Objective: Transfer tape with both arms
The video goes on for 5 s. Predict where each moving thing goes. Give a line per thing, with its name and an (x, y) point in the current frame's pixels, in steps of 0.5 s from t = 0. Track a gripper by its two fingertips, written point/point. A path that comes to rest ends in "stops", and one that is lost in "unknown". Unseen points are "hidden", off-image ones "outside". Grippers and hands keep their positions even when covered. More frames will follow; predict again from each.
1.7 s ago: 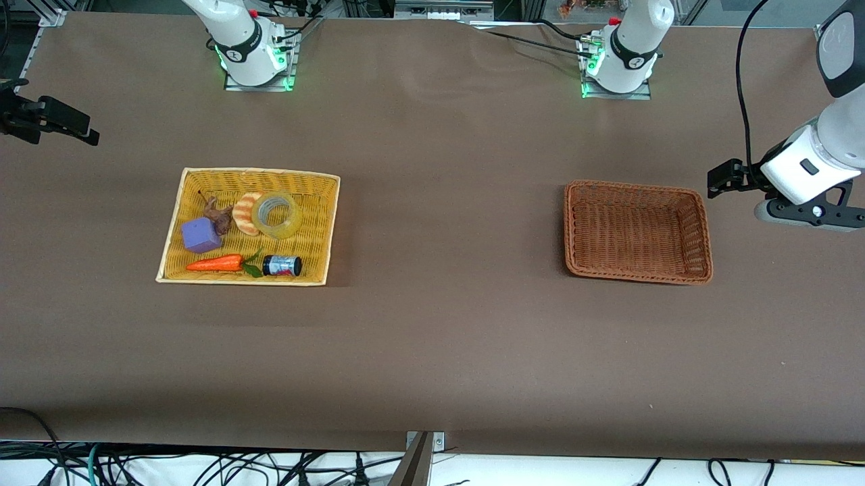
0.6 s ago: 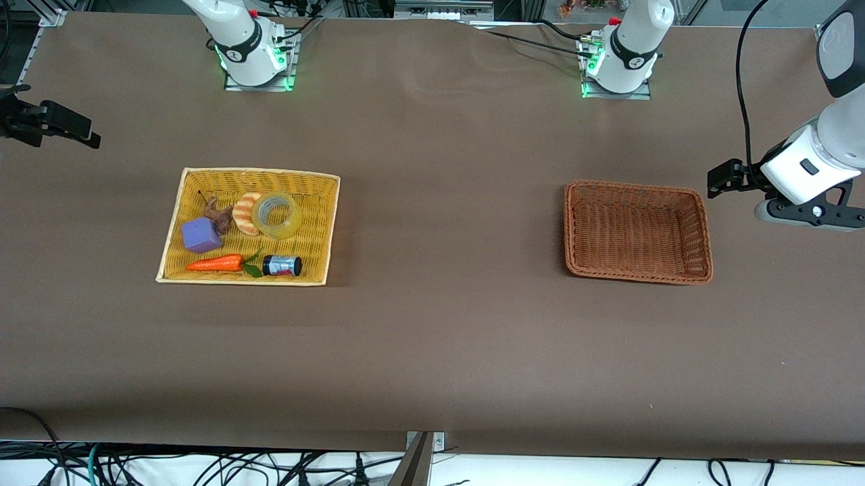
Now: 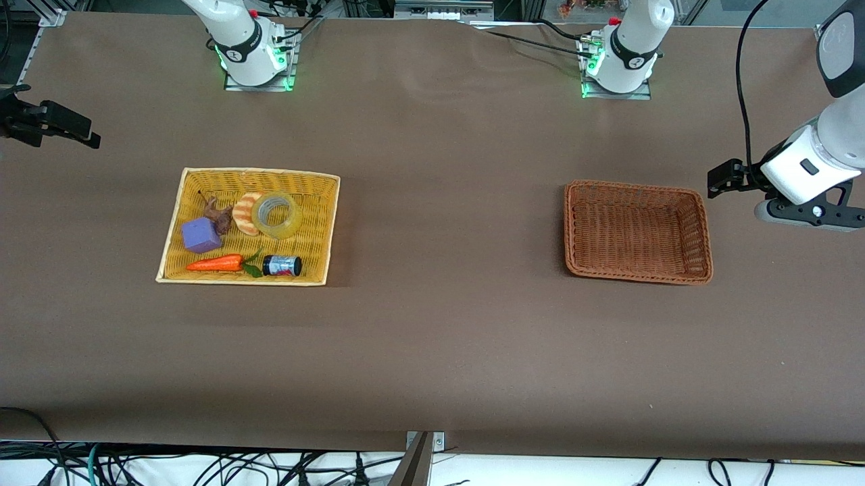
robot's right gripper: (42, 141)/(96, 143) (42, 141)/(96, 143) (42, 141)/(96, 143) (42, 141)/(96, 143) (47, 146)/(100, 148) (107, 181)/(152, 183) (211, 206)/(250, 210) (253, 198)/(288, 203) (267, 200)/(300, 205) (276, 205)/(308, 209) (289, 208)/(301, 210)

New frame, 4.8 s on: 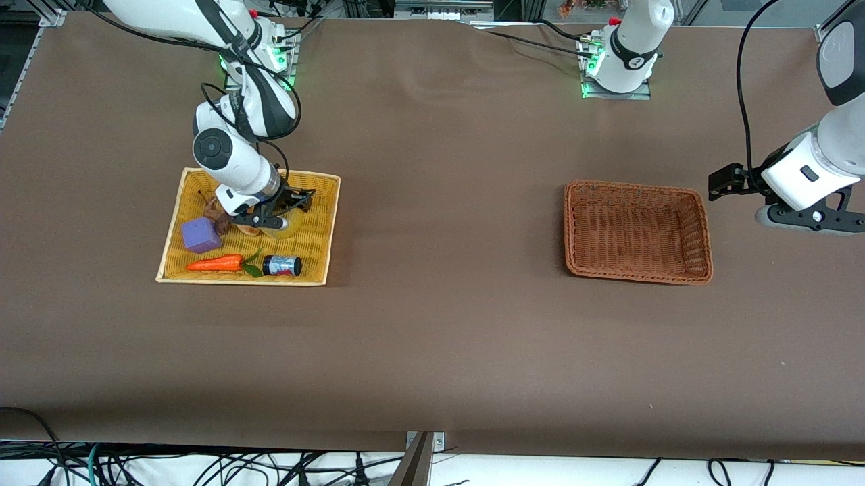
yellow tape roll: (277, 215) (314, 210) (351, 206) (403, 203) (444, 203) (452, 203) stops
robot's left gripper: (712, 195)/(764, 202) (712, 195)/(764, 202) (713, 196)/(765, 202) (712, 197)/(763, 203) (710, 199)/(761, 205) (711, 199)/(762, 205) (709, 200)/(760, 206) (614, 212)/(659, 218) (503, 215)/(543, 214) (455, 213)/(490, 213) (453, 204)/(486, 203)
robot's right gripper: (284, 207)/(304, 209) (291, 212)/(299, 213) (318, 206)/(328, 207) (415, 199)/(424, 201) (461, 202)/(469, 204) (466, 205)/(474, 206) (458, 209)/(487, 213) (329, 214)/(376, 215) (151, 212)/(203, 210) (46, 156)/(101, 161) (35, 149)/(90, 152)

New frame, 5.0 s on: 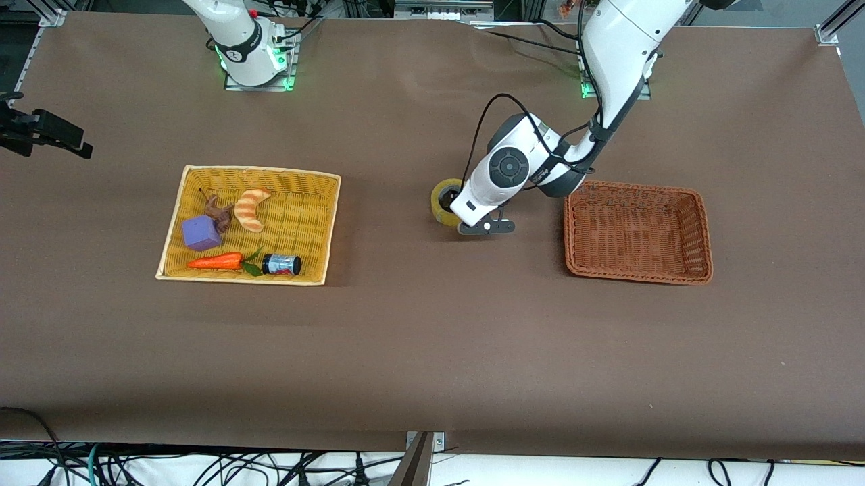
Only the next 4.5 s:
yellow tape roll: (453, 203) (454, 204) (455, 205) (505, 210) (580, 217) (605, 223) (608, 227) stops
robot's left gripper: (453, 203)/(487, 202) (454, 200)/(484, 199) (465, 201)/(473, 201) (513, 208)/(522, 209) (613, 222)/(622, 224) (616, 228)/(624, 231) (624, 233)/(643, 240) (652, 228)/(693, 244) (705, 188)/(756, 204) (715, 182)/(769, 195)

